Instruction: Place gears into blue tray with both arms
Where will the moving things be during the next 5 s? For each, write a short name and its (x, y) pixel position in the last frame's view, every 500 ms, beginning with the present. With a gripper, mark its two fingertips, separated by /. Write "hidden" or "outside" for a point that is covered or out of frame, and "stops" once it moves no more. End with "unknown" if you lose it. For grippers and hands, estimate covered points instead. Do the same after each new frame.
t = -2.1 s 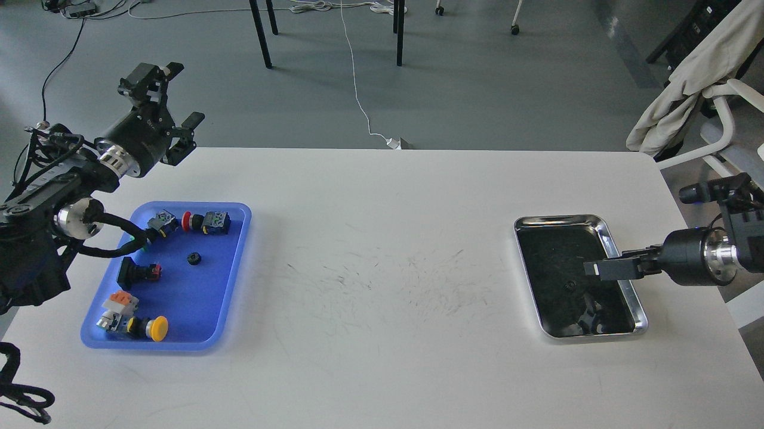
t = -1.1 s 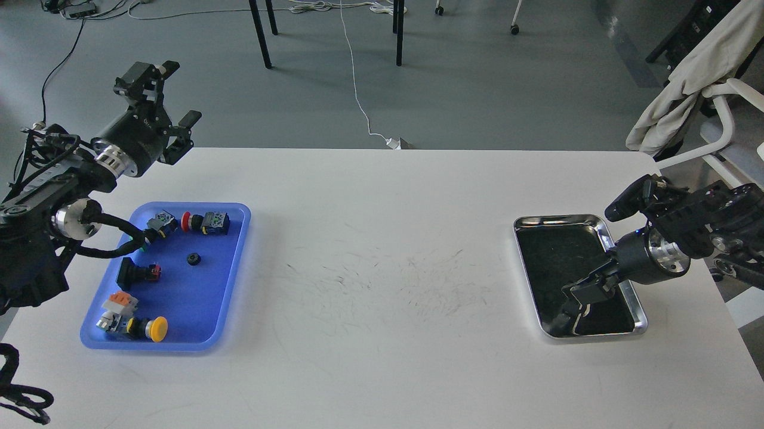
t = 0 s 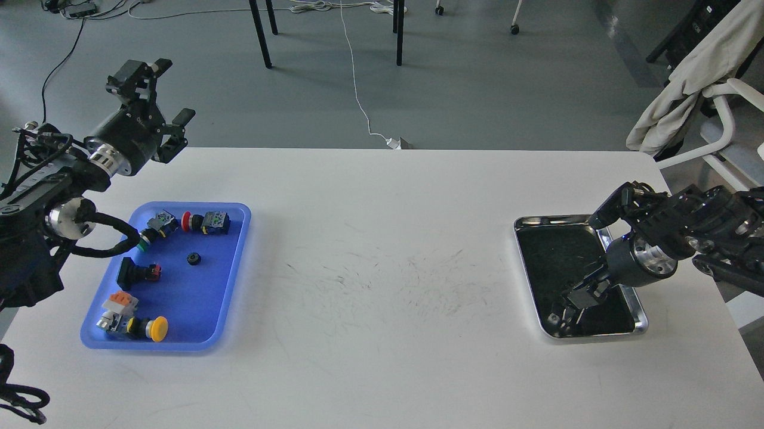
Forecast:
small black gear: (569, 286) (569, 286) (569, 287) (567, 280) (558, 257) (550, 234) (482, 164) (395, 170) (332, 228) (356, 252) (352, 264)
robot's left gripper: (162, 64)/(187, 110) (162, 65)/(186, 110) (162, 65)/(186, 111) (160, 67)/(184, 112) (160, 68)/(184, 114) (160, 71)/(183, 117) (146, 69)/(170, 114) (113, 56)/(139, 104) (72, 45)/(101, 94) (41, 37)/(74, 88) (19, 30)/(54, 83)
robot's right gripper: (568, 297)/(587, 275) (568, 297)/(583, 279) (564, 296)/(575, 283) (571, 289)/(575, 283) (572, 285)/(572, 285) (561, 247)/(562, 246) (487, 161)/(488, 160) (392, 173)/(392, 172) (329, 231)/(329, 231) (358, 255)/(358, 254) (356, 264)/(356, 263)

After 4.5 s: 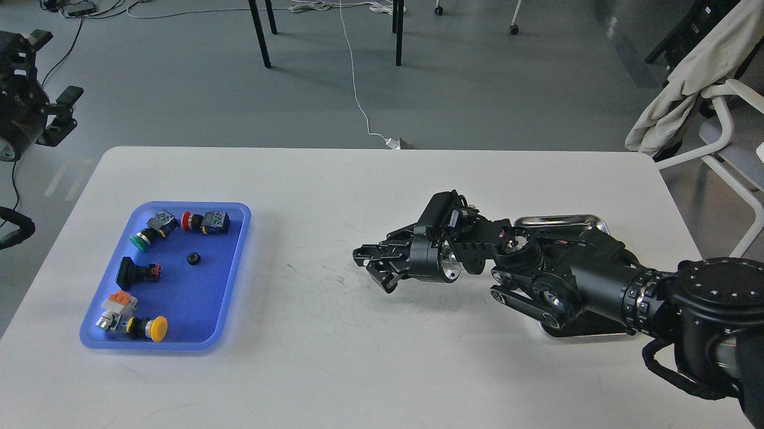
small black gear: (358, 256) (351, 265) (345, 273) (350, 278) stops
robot's left gripper: (40, 37)/(72, 88) (20, 30)/(54, 83) (16, 27)/(52, 79) (8, 24)/(44, 78) (7, 28)/(41, 81) (2, 27)/(34, 80) (93, 56)/(103, 102) (137, 59)/(135, 100) (211, 140)/(181, 147) (232, 175)/(201, 170) (254, 238)/(225, 210)
robot's right gripper: (359, 258)/(360, 257) (354, 264)/(354, 264) (340, 278)/(341, 276) (350, 289)/(358, 275) (338, 233)/(360, 213) (349, 75)/(382, 89) (529, 12)/(538, 54) (636, 38)/(629, 87) (661, 29)/(643, 81) (673, 53)/(649, 104) (676, 57)/(646, 107)

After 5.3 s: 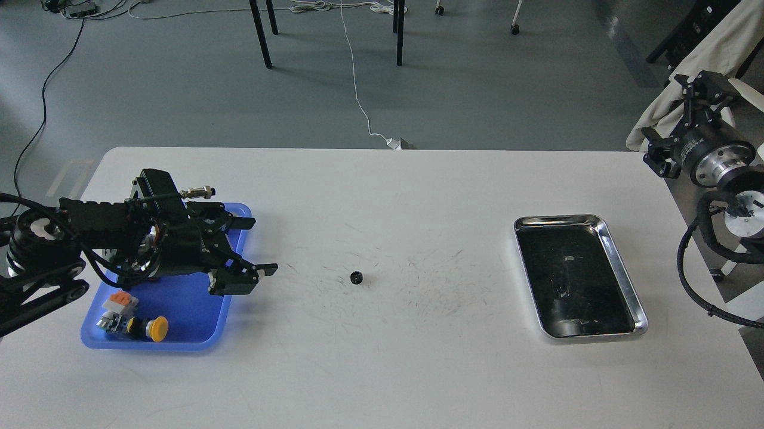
small black gear: (356, 278) (356, 278) (356, 278) (356, 278) (356, 278) (356, 278) (356, 278) (356, 278) (356, 278) (350, 276) (314, 263)
robot's left gripper: (273, 266)/(252, 227) (316, 256)/(294, 216) (358, 290)/(343, 246) (374, 304)/(361, 266) (372, 292)/(361, 254) (371, 277)/(363, 246) (370, 290)/(363, 261) (365, 293)/(361, 273) (359, 287)/(356, 275) (360, 284)/(359, 279) (317, 267)/(316, 263)
robot's right gripper: (680, 76)/(648, 124) (679, 79)/(647, 127) (686, 86)/(652, 133) (698, 92)/(662, 138) (697, 97)/(662, 142) (697, 100)/(663, 145) (701, 103)/(667, 148) (700, 104)/(666, 149) (699, 104)/(666, 149) (698, 108)/(665, 153) (696, 112)/(664, 156)

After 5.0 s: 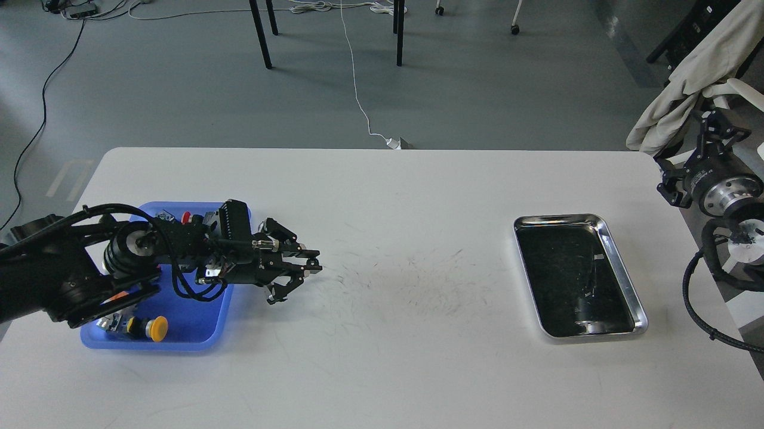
small black gear: (313, 262) (223, 260) (184, 280) (180, 291) (184, 291) (190, 291) stops
robot's left gripper: (315, 266)/(314, 262) (218, 251)/(217, 247) (190, 285)/(188, 280) (190, 298)/(187, 289) (190, 298)/(187, 288) (198, 302)/(192, 284) (198, 293)/(190, 272) (171, 221)/(147, 203) (117, 130)/(83, 143) (105, 71)/(94, 107) (127, 32)/(148, 82)
robot's right gripper: (696, 112)/(664, 156) (695, 112)/(663, 156) (692, 111)/(662, 156) (690, 112)/(661, 157) (690, 111)/(661, 156) (690, 112)/(661, 157) (687, 112)/(658, 157) (687, 112)/(658, 158) (713, 96)/(679, 145) (742, 83)/(700, 132) (658, 88)/(621, 136)

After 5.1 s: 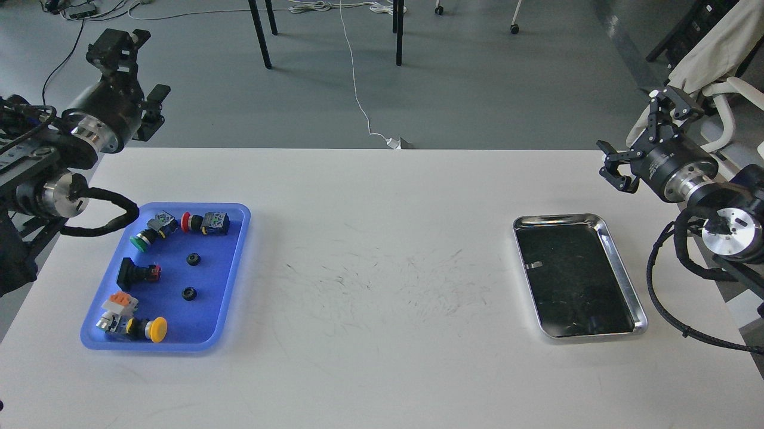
robot's left gripper: (138, 35)/(160, 85) (175, 52)/(204, 101) (171, 35)/(209, 81) (196, 56)/(224, 103) (239, 76)/(259, 124) (237, 77)/(254, 124) (225, 66)/(243, 113) (197, 44)/(218, 93) (187, 47)/(208, 97) (175, 58)/(199, 107) (158, 57)/(184, 105)
robot's right gripper: (639, 90)/(603, 137) (618, 66)/(571, 107) (604, 43)/(551, 78) (560, 59)/(516, 97) (555, 65)/(512, 104) (558, 68)/(515, 106) (563, 62)/(518, 100) (622, 51)/(570, 90) (645, 85)/(593, 122) (671, 75)/(616, 109) (682, 77)/(628, 111)

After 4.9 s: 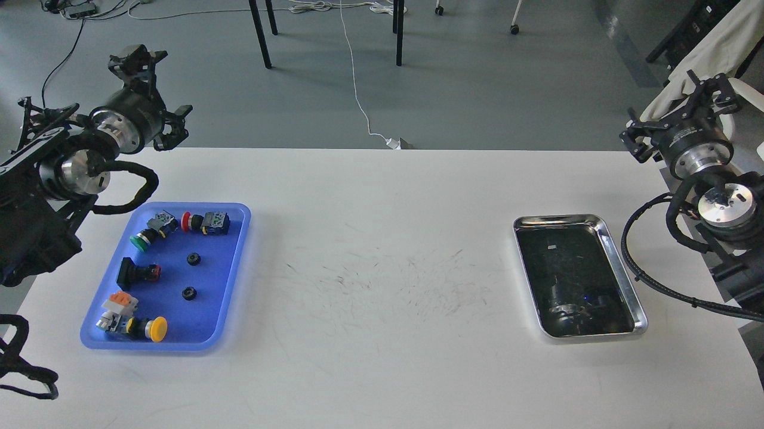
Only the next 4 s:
robot's left gripper: (159, 57)/(185, 105) (154, 54)/(181, 102) (180, 74)/(203, 122) (193, 77)/(215, 125) (187, 78)/(210, 126) (172, 71)/(199, 118) (172, 67)/(201, 114) (198, 86)/(218, 135) (189, 89)/(212, 137)
robot's right gripper: (688, 74)/(633, 107) (645, 65)/(595, 100) (622, 82)/(573, 116) (619, 86)/(570, 120) (632, 82)/(580, 115) (629, 83)/(577, 115) (627, 84)/(575, 116) (626, 88)/(575, 120) (624, 90)/(573, 122)

